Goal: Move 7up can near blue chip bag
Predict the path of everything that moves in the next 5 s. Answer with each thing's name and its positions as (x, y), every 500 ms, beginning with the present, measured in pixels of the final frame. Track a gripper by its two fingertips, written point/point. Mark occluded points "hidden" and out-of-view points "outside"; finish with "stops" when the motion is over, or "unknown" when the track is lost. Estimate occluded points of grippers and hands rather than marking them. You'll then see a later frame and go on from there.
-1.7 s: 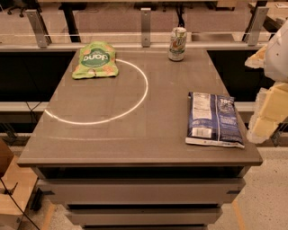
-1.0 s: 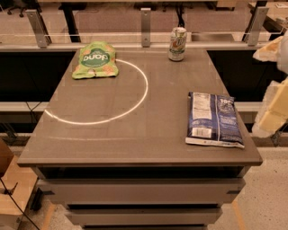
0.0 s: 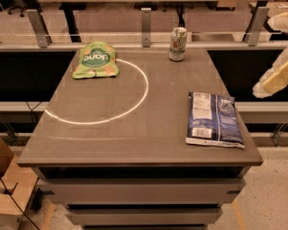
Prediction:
robot gripper with yellow fingers: (256, 93)/(270, 22) (242, 85)/(262, 23) (228, 77)/(254, 23) (213, 69)/(244, 24) (197, 62)/(232, 27) (184, 56)/(223, 29) (178, 54)/(217, 30) (173, 54)/(211, 31) (167, 52)/(202, 34) (163, 49)/(195, 36) (161, 47)/(191, 35)

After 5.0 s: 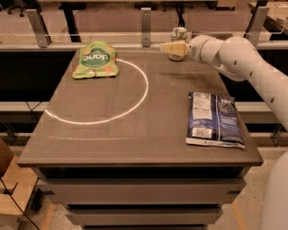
7up can: (178, 44) (178, 44) (177, 44) (176, 44) (176, 44) (178, 42) (185, 41) (192, 42) (200, 45) (202, 53) (204, 61)
robot gripper with yellow fingers: (161, 47)/(191, 35) (160, 48)/(189, 36) (162, 46)/(186, 37) (165, 44)/(182, 38) (168, 42)/(180, 38) (170, 41)/(181, 37) (177, 41)/(188, 35) (184, 43)/(195, 36) (191, 46)/(202, 39) (194, 54)/(204, 46) (196, 62)/(207, 54)

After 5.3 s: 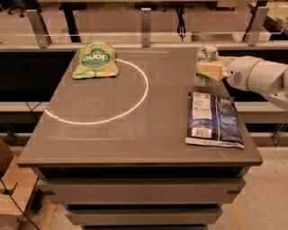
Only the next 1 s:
7up can: (206, 66) (207, 72) (207, 75)
robot gripper with yellow fingers: (198, 67)/(209, 59) (196, 75)/(215, 65) (190, 85)/(232, 67)

